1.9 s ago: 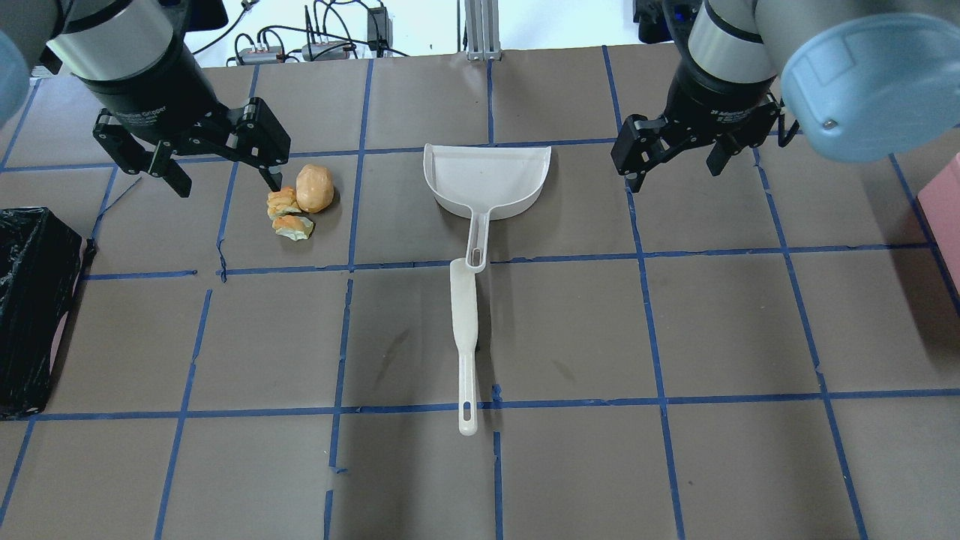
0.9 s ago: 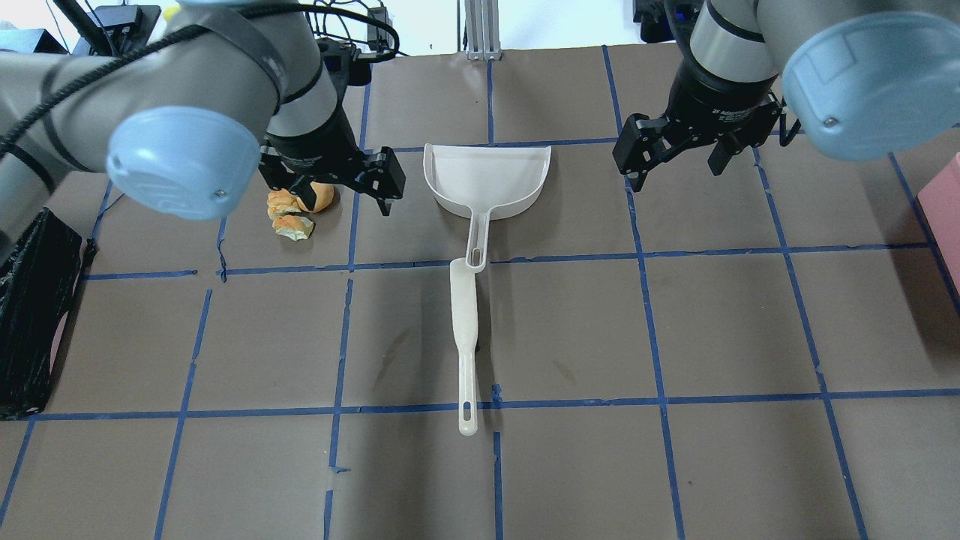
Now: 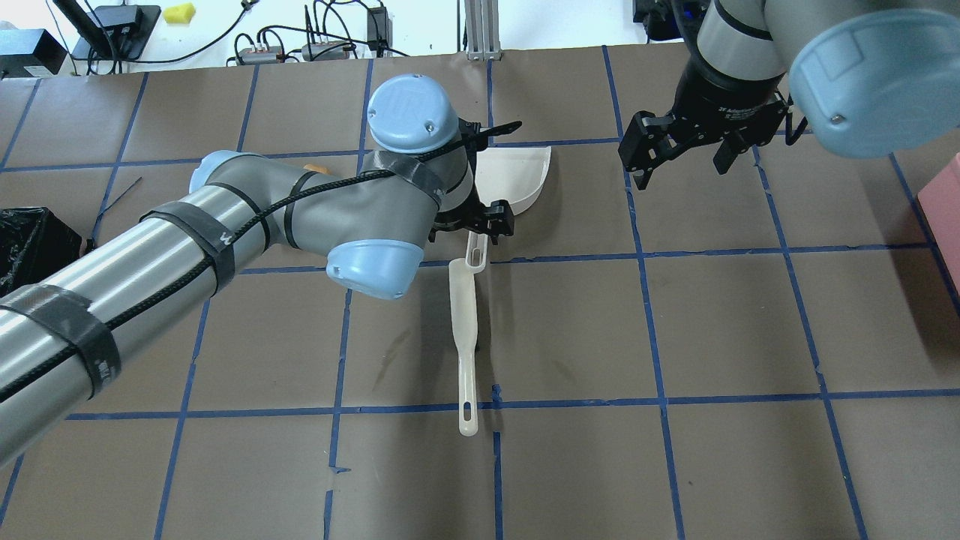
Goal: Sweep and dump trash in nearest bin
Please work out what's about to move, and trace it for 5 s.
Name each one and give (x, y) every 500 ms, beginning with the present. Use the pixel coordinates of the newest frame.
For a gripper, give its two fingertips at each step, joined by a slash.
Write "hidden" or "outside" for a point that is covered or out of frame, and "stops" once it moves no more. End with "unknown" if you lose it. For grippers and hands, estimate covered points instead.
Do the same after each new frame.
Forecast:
white dustpan: (485, 189) (485, 189) (485, 189) (485, 189) (485, 189) (486, 188) (487, 179) (487, 170) (483, 158) (436, 137) (351, 134)
robot's left gripper: (446, 242)/(503, 244) (458, 248)/(511, 251) (464, 245)/(509, 247) (464, 252)/(506, 254) (473, 256)/(498, 258) (475, 253)/(499, 254) (477, 251)/(498, 252) (479, 246)/(498, 247) (471, 220)/(490, 220) (402, 187)/(421, 187) (295, 186)/(314, 191)
robot's right gripper: (641, 183)/(715, 169) (637, 184)/(710, 169) (636, 184)/(710, 169) (636, 183)/(710, 169) (635, 183)/(709, 169) (627, 184)/(701, 169) (625, 187)/(699, 172) (625, 188)/(698, 173) (625, 188)/(698, 173) (625, 189)/(698, 174) (577, 214)/(648, 199)

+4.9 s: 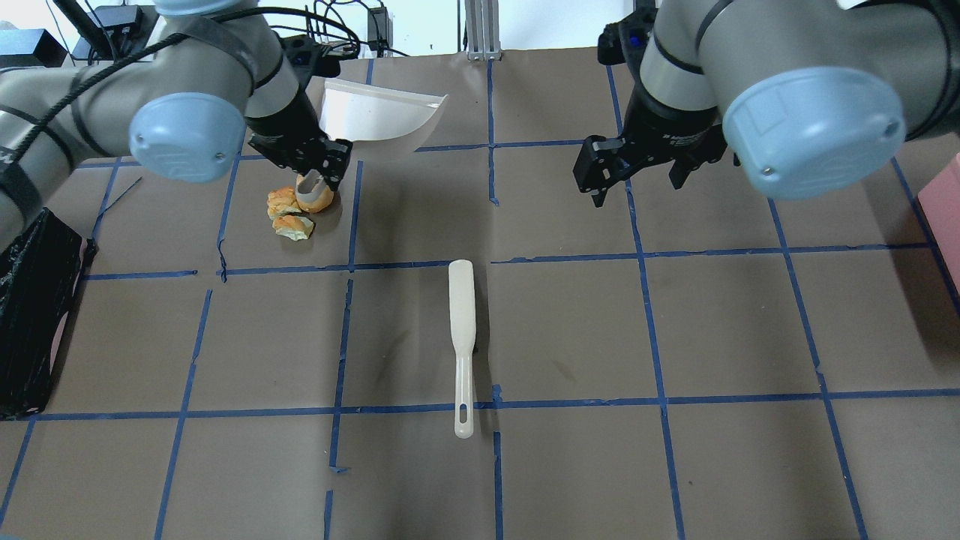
white dustpan: (370, 127) (288, 157) (211, 185) (194, 203) (193, 212) (200, 222) (203, 224) (207, 227) (210, 229) stops
white hand brush: (463, 347) (463, 347) (463, 347) (463, 347) (463, 347) (459, 347) (459, 347) (449, 330) (439, 305) (402, 251) (377, 215)
robot's left gripper: (325, 183)/(344, 186) (202, 200)/(217, 208) (109, 217)/(116, 230) (88, 222)/(90, 237) (95, 223)/(95, 238) (102, 229)/(100, 244) (109, 228)/(107, 243) (116, 232)/(114, 247) (119, 232)/(116, 247) stops
robot's right gripper: (600, 200)/(672, 185) (500, 287)/(568, 274) (449, 370)/(512, 353) (439, 393)/(499, 377) (439, 411)/(496, 401) (433, 420)/(490, 413) (439, 421)/(483, 416) (449, 413)/(468, 410) (428, 376)/(447, 376) (405, 332)/(425, 335) (360, 286)/(378, 291)

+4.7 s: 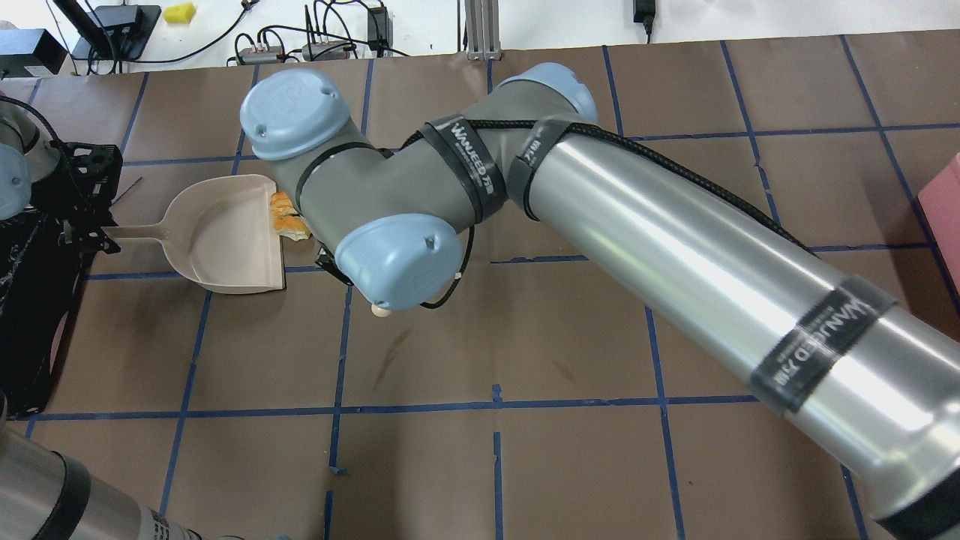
white dustpan: (214, 234) (214, 234) (214, 234) (214, 234) (214, 234) (214, 234) (215, 234) (220, 229) (225, 224) (224, 217) (176, 188)
white hand brush: (381, 222) (372, 208) (357, 197) (359, 201) (326, 219) (281, 234) (254, 243) (323, 246) (391, 250) (455, 267) (480, 322)
round brown bread roll: hidden hidden hidden hidden hidden hidden hidden hidden hidden (248, 168) (179, 141)
torn bread piece: (286, 202) (286, 202) hidden hidden hidden hidden hidden hidden hidden (209, 206) (159, 186)
torn bread piece: (293, 226) (293, 226) (293, 226) (293, 226) hidden hidden hidden hidden hidden (230, 231) (185, 205)
robot's left gripper: (123, 237)/(120, 251) (123, 236)/(120, 251) (123, 237)/(120, 252) (123, 237)/(120, 251) (122, 236)/(119, 250) (121, 235)/(118, 250) (121, 236)/(119, 251) (133, 247)/(131, 261) (142, 243)/(141, 258) (135, 240)/(136, 255) (96, 238)/(98, 252)
robot's right gripper: (385, 300)/(403, 304) (340, 276)/(356, 282) (332, 254)/(348, 258) (339, 267)/(355, 268) (321, 288)/(336, 285) (279, 304)/(295, 298) (252, 316)/(269, 308) (233, 333)/(253, 323) (344, 296)/(365, 287) (461, 356)/(482, 350) (480, 402)/(500, 400)

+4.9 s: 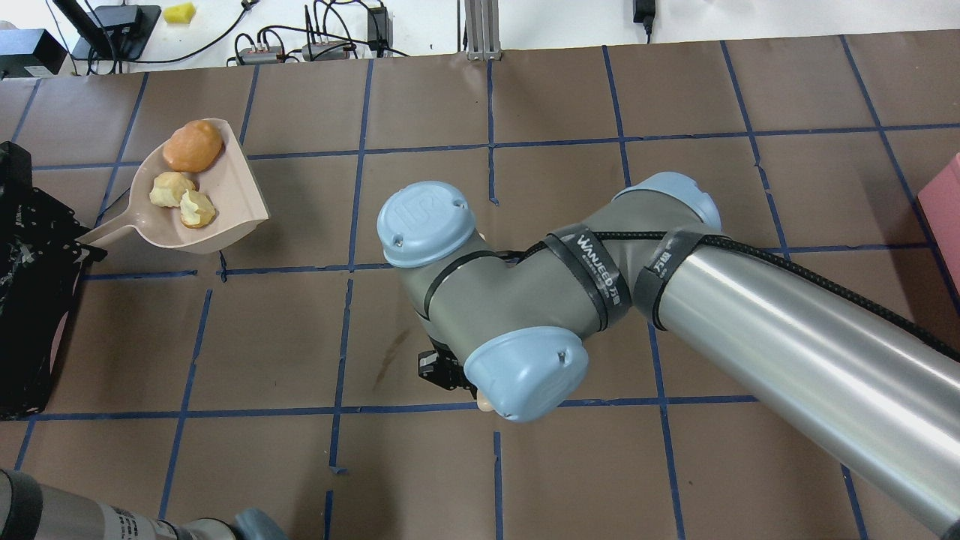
white dustpan: (187, 192) (138, 174) hidden hidden hidden hidden hidden hidden hidden hidden (75, 143)
white hand brush: (480, 316) (481, 339) (477, 346) stops
round brown bread roll: (192, 145) (137, 126) hidden hidden hidden hidden hidden hidden hidden hidden hidden
torn bread piece: (171, 189) (120, 175) hidden hidden hidden hidden hidden hidden hidden hidden hidden
torn bread piece: (197, 208) (148, 192) hidden hidden hidden hidden hidden hidden (6, 274) stops
robot's left gripper: (107, 241)/(109, 255) (18, 244)/(22, 259) outside outside outside outside outside outside outside outside outside
robot's right gripper: (480, 394)/(499, 391) (472, 419)/(491, 419) (473, 427)/(492, 426) (457, 417)/(509, 415) (452, 337)/(517, 336) (517, 236)/(589, 227) (580, 199)/(657, 186) (601, 188)/(680, 175) (620, 175)/(701, 165) (637, 173)/(718, 166) (638, 170)/(718, 162)

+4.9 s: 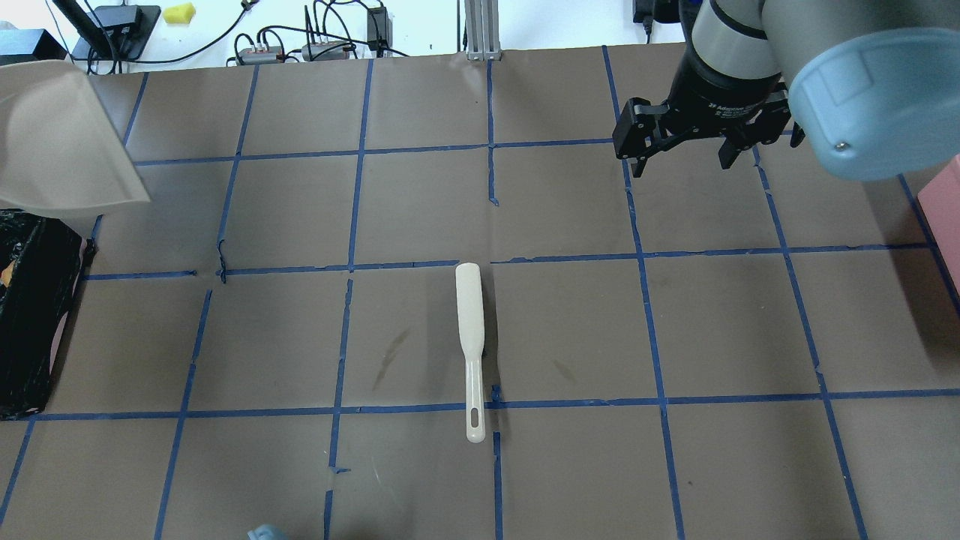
white dustpan: (48, 144) (161, 139) (273, 134) (345, 144) (408, 156) (470, 168) (485, 180) (486, 186) stops
robot's left gripper: outside (49, 152)/(57, 171) (179, 172)/(192, 187) (272, 182)/(288, 193) (372, 206)/(391, 209) (447, 226)/(465, 228) (465, 241)/(483, 243) (457, 235)/(490, 236) (388, 207)/(448, 203) (292, 201)/(363, 196) (212, 184)/(291, 186)

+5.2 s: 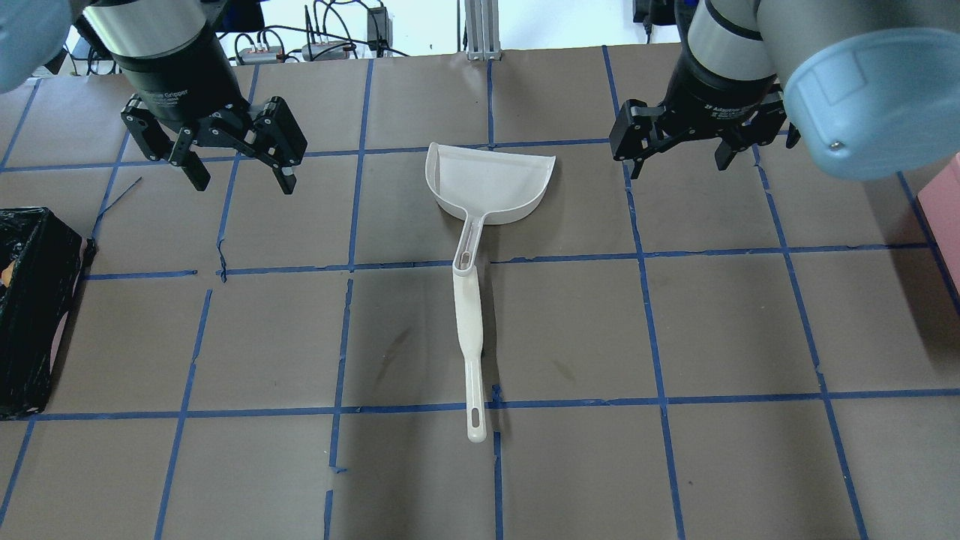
robot's left gripper: (211, 186)/(290, 189) (209, 183)/(288, 186) (209, 182)/(289, 182) (210, 183)/(290, 182) (211, 177)/(290, 176) (211, 175)/(290, 174) (211, 176)/(290, 174) (211, 176)/(289, 175) (215, 179)/(295, 179) (225, 195)/(304, 195) (232, 183)/(311, 183)

